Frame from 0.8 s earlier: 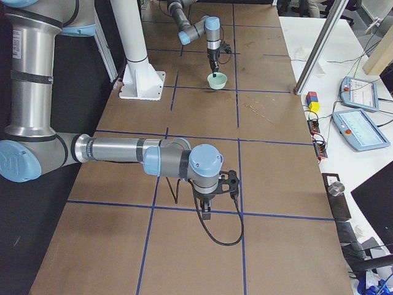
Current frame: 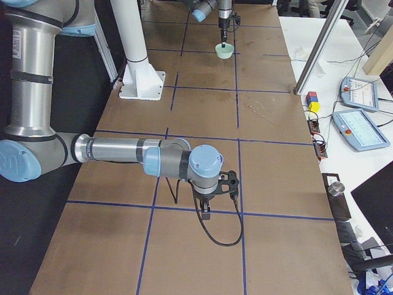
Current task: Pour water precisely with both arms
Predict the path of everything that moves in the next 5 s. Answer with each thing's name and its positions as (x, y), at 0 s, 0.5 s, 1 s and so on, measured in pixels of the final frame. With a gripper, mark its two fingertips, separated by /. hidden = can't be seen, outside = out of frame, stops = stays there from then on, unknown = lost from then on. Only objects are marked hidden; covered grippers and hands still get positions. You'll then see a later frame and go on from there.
pale green bowl: (225, 51) (221, 36) (218, 22) (219, 25) (218, 30) (216, 35) stops
robot's left gripper: (225, 46)/(225, 46) (226, 26)/(226, 26) (221, 18)/(221, 18) (221, 21)/(221, 21) (219, 27)/(219, 27) (218, 31)/(218, 31) (217, 32)/(217, 33) (219, 29)/(218, 32) (224, 19)/(221, 23) (226, 3)/(224, 7) outside

